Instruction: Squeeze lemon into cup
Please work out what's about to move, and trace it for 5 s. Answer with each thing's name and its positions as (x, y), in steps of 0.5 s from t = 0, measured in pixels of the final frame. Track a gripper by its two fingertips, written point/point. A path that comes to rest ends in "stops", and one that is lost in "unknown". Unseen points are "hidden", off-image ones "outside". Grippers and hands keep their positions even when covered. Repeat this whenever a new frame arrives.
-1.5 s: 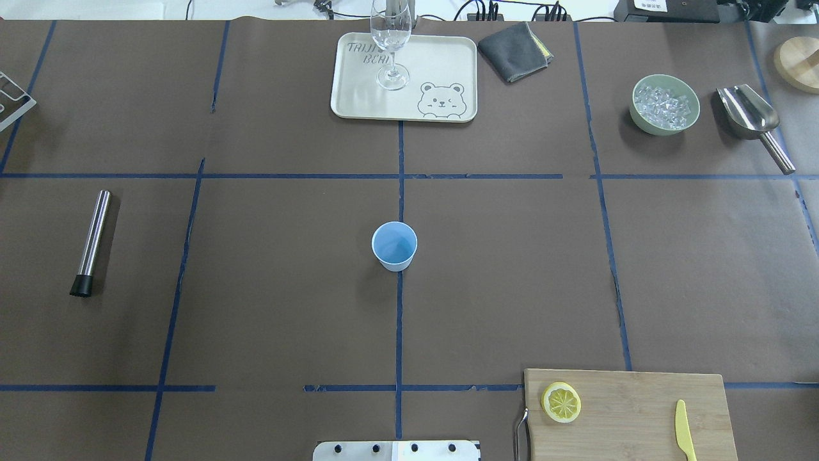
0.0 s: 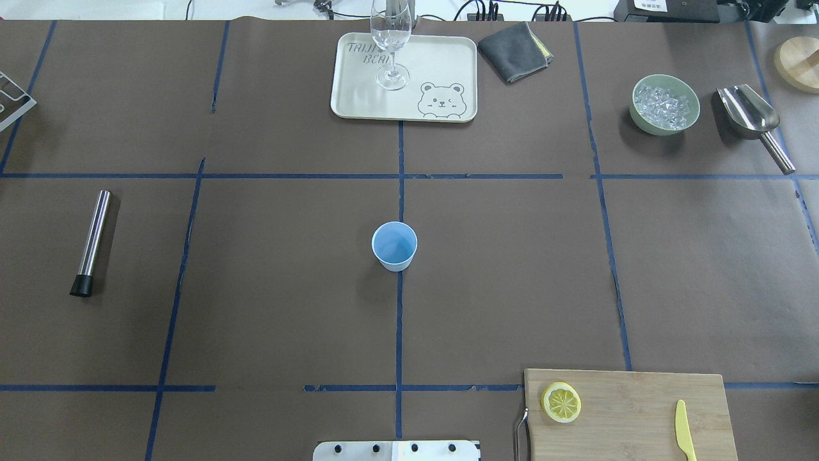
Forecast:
robot's left gripper: outside outside outside/(0, 146) outside/(3, 147) outside/(6, 143) stops
robot's right gripper: outside (717, 199)/(767, 204) (625, 256)/(676, 263) (557, 337)/(608, 341) (536, 370)/(587, 373) (536, 380)/(586, 382) (534, 393)/(584, 393) (534, 400)/(584, 400) stops

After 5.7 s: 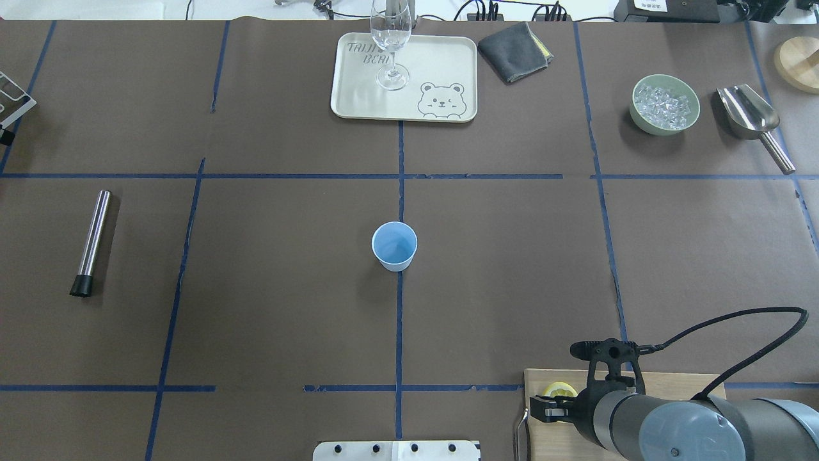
lemon slice: (561, 402) (561, 402) (560, 402) (557, 398) (558, 395) (560, 392) (563, 385) hidden hidden hidden hidden
robot's right gripper: (539, 401)/(582, 401) (541, 403)/(584, 403) (538, 404)/(581, 404) (540, 402)/(573, 402) (546, 397)/(570, 397) (547, 393)/(573, 393) (551, 389)/(578, 390) (523, 361)/(551, 364) (455, 293)/(484, 298) (391, 231)/(418, 236) (370, 223)/(395, 227)

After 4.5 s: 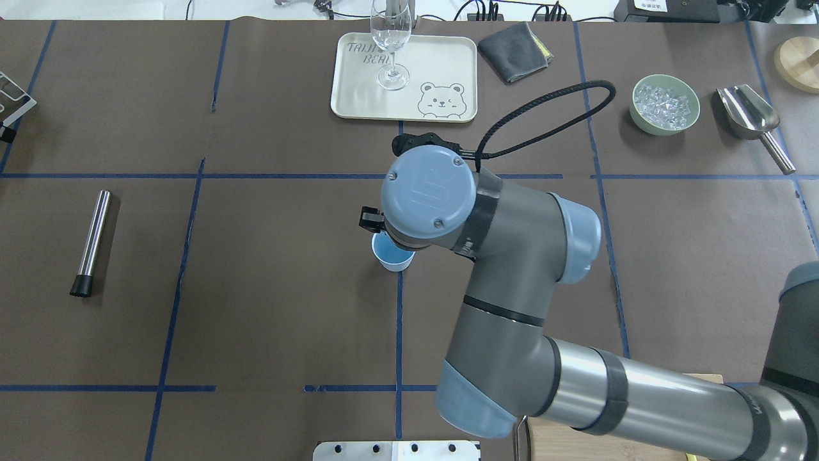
lemon slice: hidden hidden (384, 233) (392, 238) (394, 245) stops
robot's left gripper: outside/(11, 137) outside/(11, 137) outside/(11, 137) outside/(11, 137) outside/(11, 137) outside/(23, 143) (30, 180)/(76, 185) (55, 213)/(100, 219) (65, 227)/(109, 233) (73, 223)/(117, 229) (79, 223)/(123, 228)
robot's right gripper: (394, 233)/(421, 238) (370, 222)/(395, 226) (371, 237)/(398, 241) (378, 239)/(407, 244) (375, 236)/(420, 244) (404, 222)/(457, 231) (485, 187)/(540, 188) (585, 136)/(639, 129) (653, 122)/(707, 111) (660, 121)/(714, 110) (663, 118)/(717, 108)

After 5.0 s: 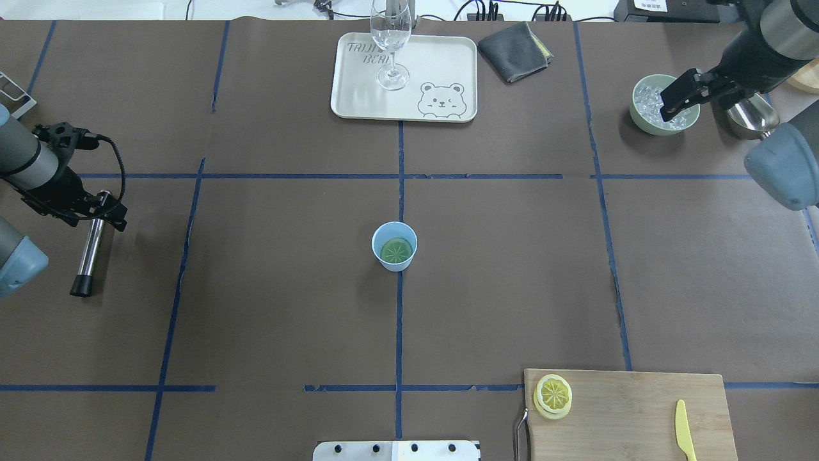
steel muddler with black tip: (91, 243) (91, 243) (91, 243) (91, 242) (100, 203) (115, 142) (135, 91) (194, 101) (254, 111) (302, 125) (339, 145)
robot's left gripper: (79, 223)/(123, 228) (77, 225)/(121, 229) (81, 228)/(116, 232) (94, 230)/(108, 231) (85, 183)/(99, 185) (75, 102)/(92, 107) (144, 62)/(161, 69) (208, 70)/(224, 74) (253, 88)/(270, 89) (297, 113)/(315, 113) (330, 127)/(349, 127)
robot's right gripper: (663, 118)/(717, 108) (664, 117)/(718, 107) (665, 117)/(718, 107) (666, 116)/(720, 106) (691, 118)/(744, 111) (760, 141)/(815, 134) (796, 162)/outside (806, 166)/outside (817, 170)/outside outside outside

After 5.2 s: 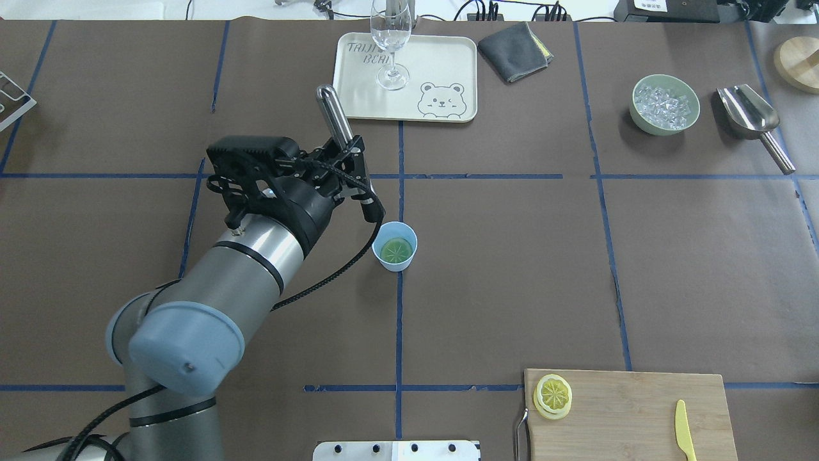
steel muddler with black tip: (349, 154) (365, 177) (371, 189) (379, 204) (384, 210) (386, 215) (388, 221) (392, 219) (397, 205) (383, 160) (342, 127)
robot's left gripper: (341, 138)/(359, 139) (358, 160)/(376, 162) (358, 169)/(376, 172) (366, 183)/(383, 186) (373, 193)/(390, 195) (376, 199)/(392, 201) (378, 208)/(394, 210) (383, 208)/(399, 211) (389, 189)/(408, 192) (382, 136)/(401, 141) (336, 102)/(354, 109)

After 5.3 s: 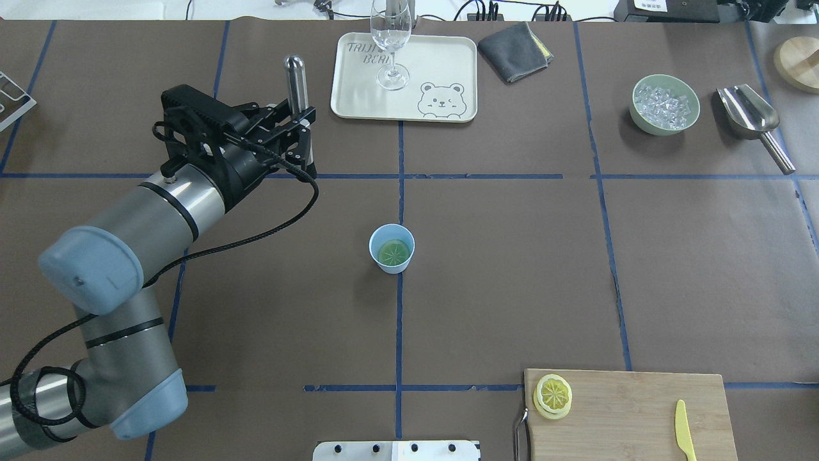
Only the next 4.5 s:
steel muddler with black tip: (301, 118) (237, 151) (151, 192) (108, 229) (101, 243) (104, 249) (107, 253) (112, 250) (121, 253) (122, 254)
robot's left gripper: (296, 102)/(312, 111) (239, 133)/(253, 142) (150, 180)/(163, 188) (109, 208)/(123, 215) (103, 226)/(118, 230) (93, 245)/(109, 248) (108, 237)/(124, 238) (112, 235)/(127, 237) (108, 237)/(131, 239) (96, 228)/(146, 233)

